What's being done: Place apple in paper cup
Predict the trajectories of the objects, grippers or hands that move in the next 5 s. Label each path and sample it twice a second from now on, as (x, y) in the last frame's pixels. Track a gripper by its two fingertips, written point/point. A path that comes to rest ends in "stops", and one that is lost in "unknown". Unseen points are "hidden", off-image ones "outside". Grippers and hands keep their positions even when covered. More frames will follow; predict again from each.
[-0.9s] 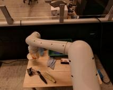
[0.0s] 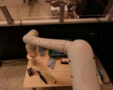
red-yellow apple: (32, 55) (31, 54) (29, 53) (30, 57) stops
robot's right gripper: (31, 54)/(30, 54) (32, 55)/(27, 52) (35, 55)/(24, 50) stops

